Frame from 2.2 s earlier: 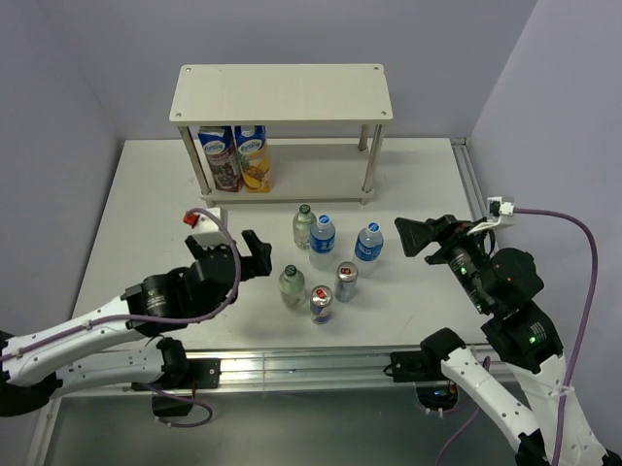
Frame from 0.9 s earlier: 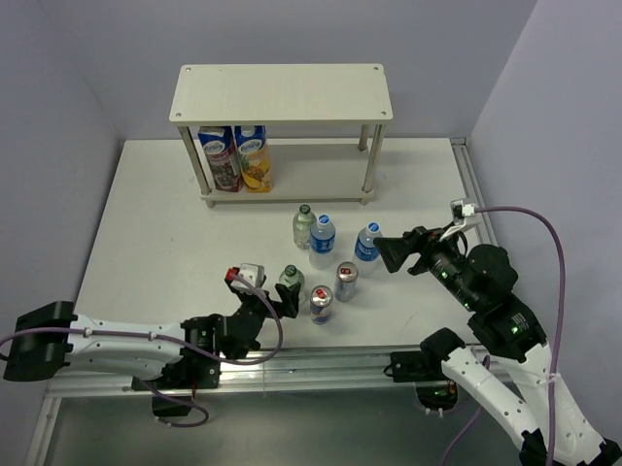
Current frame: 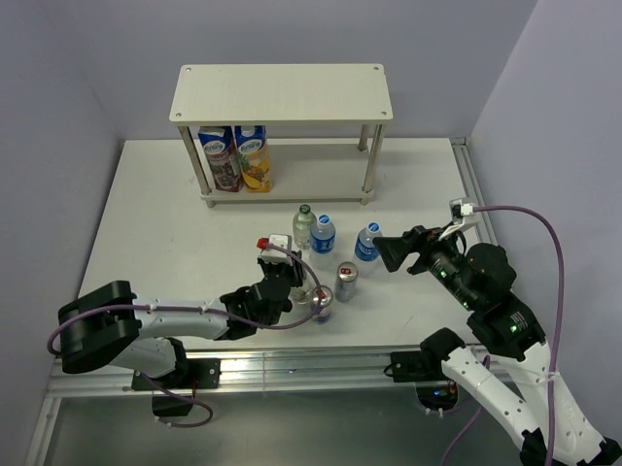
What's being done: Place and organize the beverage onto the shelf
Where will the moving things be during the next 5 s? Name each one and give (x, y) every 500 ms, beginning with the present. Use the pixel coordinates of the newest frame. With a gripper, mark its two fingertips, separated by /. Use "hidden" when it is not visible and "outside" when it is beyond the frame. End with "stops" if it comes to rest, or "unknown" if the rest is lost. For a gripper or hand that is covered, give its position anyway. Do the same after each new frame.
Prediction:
clear glass bottle with green cap: (296, 282) (274, 267) (238, 171) (209, 85) (205, 59) stops
robot's left gripper: (290, 250)/(300, 251) (273, 239)/(283, 240) (224, 124)/(237, 123) (187, 45)/(200, 43) (190, 29)/(202, 28) (175, 31)/(217, 28) (167, 78)/(213, 72) (249, 180)/(283, 189) (272, 193)/(302, 202) (291, 199)/(319, 209) (293, 194)/(317, 199)

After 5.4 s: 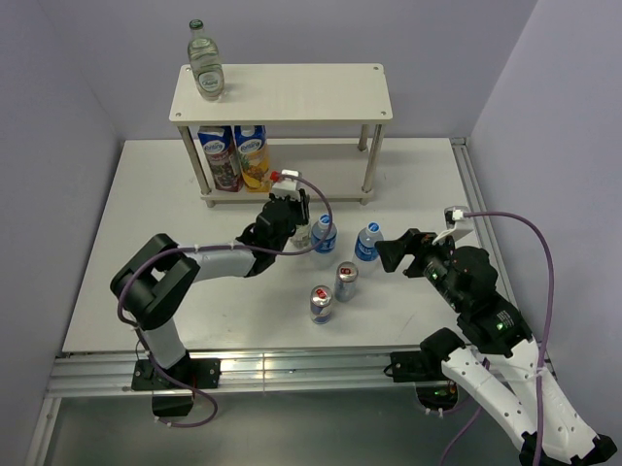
clear glass bottle with green cap: (299, 224) (293, 184) (266, 113) (244, 71) (240, 67) stops
robot's left gripper: (300, 195)/(308, 196) (292, 182)/(302, 184) (249, 42)/(262, 42) (232, 27)/(244, 27) (225, 19)/(237, 18) (214, 30)/(252, 27) (216, 41)/(258, 39) (226, 45)/(270, 44) (229, 127)/(273, 132) (290, 238)/(316, 254) (306, 240)/(331, 253)

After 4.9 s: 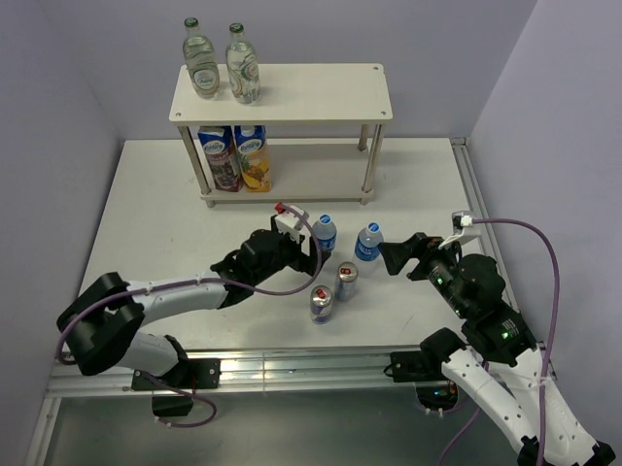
plastic bottle with blue label: (323, 242) (328, 232) (334, 184) (328, 102) (319, 70) (313, 57) (312, 51) stops
robot's left gripper: (304, 238)/(329, 253) (327, 230)/(333, 233) (327, 180)/(341, 186) (317, 93)/(336, 98) (313, 67)/(332, 69) (294, 55)/(330, 59) (293, 49)/(330, 52) (307, 128)/(349, 139) (265, 188)/(306, 196) (240, 205)/(280, 212) (235, 213)/(275, 220)
robot's right gripper: (380, 243)/(407, 243) (378, 244)/(405, 244) (378, 243)/(406, 244) (379, 243)/(406, 244) (379, 244)/(406, 245) (378, 244)/(405, 245) (378, 244)/(405, 245) (371, 246)/(398, 248) (367, 247)/(394, 254) (358, 240)/(387, 247) (361, 226)/(375, 231)

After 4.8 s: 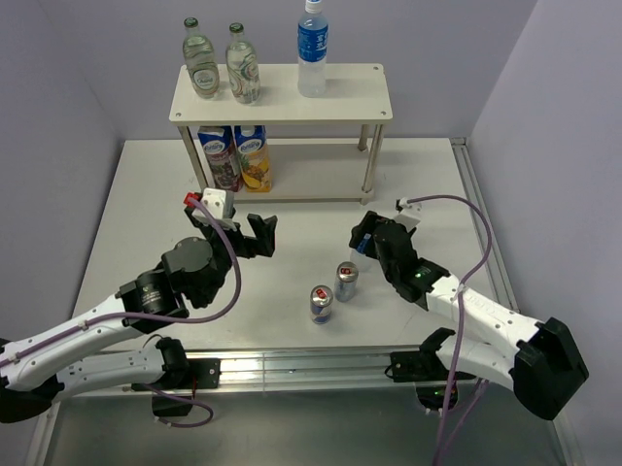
plastic bottle with blue label: (367, 247) (371, 237) (367, 159) (366, 106) (363, 69) (356, 65) (357, 62) (360, 61) (363, 62) (365, 64) (357, 73)
robot's left gripper: (235, 210)/(274, 217) (225, 211)/(266, 215) (195, 220)/(236, 221) (196, 224)/(238, 225) stops
robot's right gripper: (356, 230)/(381, 238) (358, 219)/(379, 223) (359, 58)/(388, 67) (341, 59)/(368, 64) (351, 48)/(376, 57) (347, 32)/(384, 48) (355, 29)/(390, 47) (350, 27)/(376, 40) (353, 27)/(379, 39) (356, 29)/(382, 40) (357, 21)/(386, 34)

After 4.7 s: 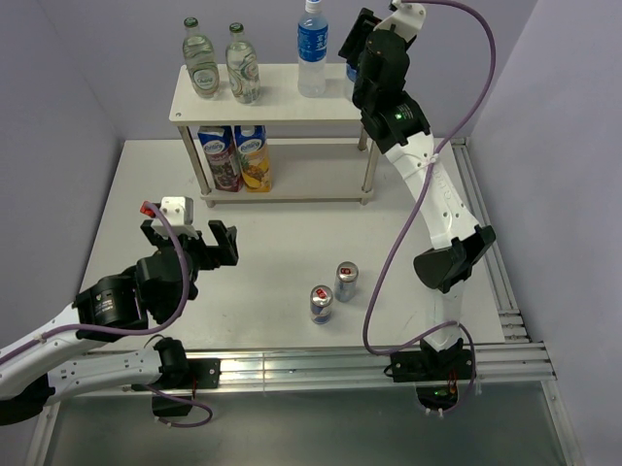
plastic bottle with blue label: (364, 64) (353, 78) (339, 211) (341, 261) (341, 272) (337, 267) (333, 256) (325, 233) (320, 213) stops
robot's left gripper: (192, 228)/(234, 228) (194, 228)/(236, 229) (195, 229)/(236, 229) (194, 229)/(236, 229) (197, 230)/(238, 232) (197, 230)/(236, 232) (199, 230)/(239, 233) (202, 232)/(242, 235) stops
robot's right gripper: (356, 29)/(381, 40) (364, 1)/(394, 18) (362, 10)/(392, 26) (396, 67)/(430, 90) (355, 227)/(384, 240) (354, 262)/(381, 278) (333, 254)/(359, 268) (322, 249)/(348, 262) (307, 231)/(331, 243) (296, 210)/(322, 222) (325, 205)/(346, 225)

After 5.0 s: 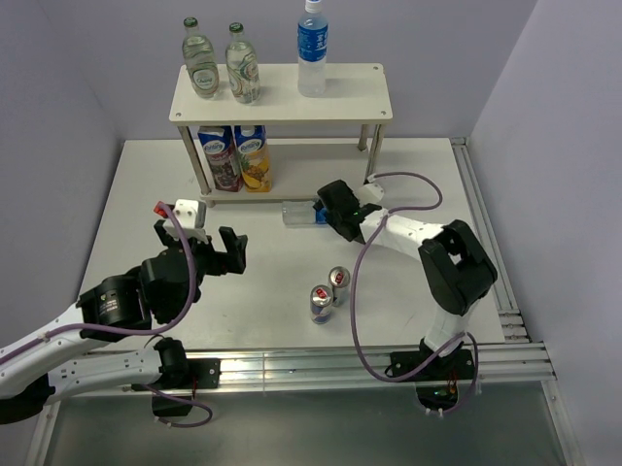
plastic bottle with blue label: (320, 213) (320, 212) (320, 212) (319, 211) (320, 212) (352, 243) (363, 244) (363, 245) (367, 245) (363, 187) (355, 103)
robot's right gripper: (324, 206)/(345, 226) (322, 201)/(341, 223) (320, 200)/(335, 220) (321, 199)/(333, 216) (321, 201)/(334, 216) (356, 231)/(372, 243) (368, 231)/(384, 241) (360, 237)/(385, 253) (363, 240)/(376, 249) (373, 174)/(392, 184) (357, 91)/(383, 92)

